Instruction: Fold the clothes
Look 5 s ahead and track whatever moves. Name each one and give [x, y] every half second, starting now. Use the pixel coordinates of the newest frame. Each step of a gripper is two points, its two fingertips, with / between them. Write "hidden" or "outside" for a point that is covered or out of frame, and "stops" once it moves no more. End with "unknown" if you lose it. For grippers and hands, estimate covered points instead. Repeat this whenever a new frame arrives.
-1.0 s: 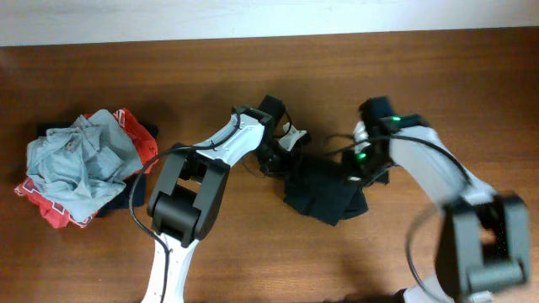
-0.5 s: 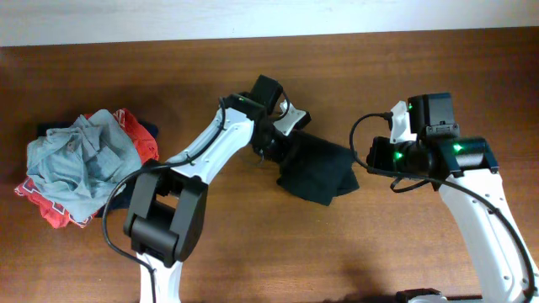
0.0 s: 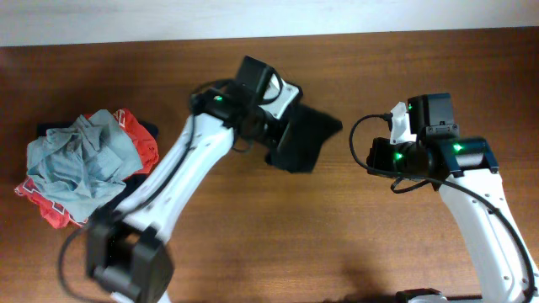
dark folded garment: [302, 137] [181, 120] [93, 124] [68, 151] [67, 161] stops
robot's left gripper: [285, 130]/[288, 132] [173, 94]/[177, 93] [49, 136]/[52, 132] [50, 173]/[53, 170] [27, 205]/[44, 176] outside/[20, 161] [98, 137]/[98, 137] [192, 142]/[211, 161] [136, 153]/[191, 183] [135, 158]/[190, 188] [134, 158]/[190, 188]
robot's right gripper: [368, 161]/[369, 161] [369, 165]/[369, 165] [369, 165]/[369, 165] [369, 166]/[370, 166] [369, 166]/[370, 166] [369, 166]/[370, 166] [373, 174]/[373, 174] [406, 206]/[410, 206] [398, 234]/[447, 228] [398, 234]/[447, 228] [405, 235]/[460, 221]

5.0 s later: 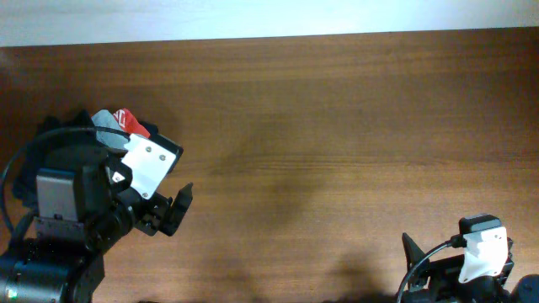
robot's left gripper: [134, 158]/[190, 188] [134, 158]/[190, 188] [134, 158]/[190, 188] [134, 158]/[190, 187] [134, 158]/[190, 188] [114, 182]/[174, 201] [152, 202]/[198, 219] [154, 195]/[200, 211] stops
robot's right gripper: [405, 235]/[460, 221] [407, 229]/[463, 221] [374, 213]/[418, 205] [362, 214]/[403, 203] stops

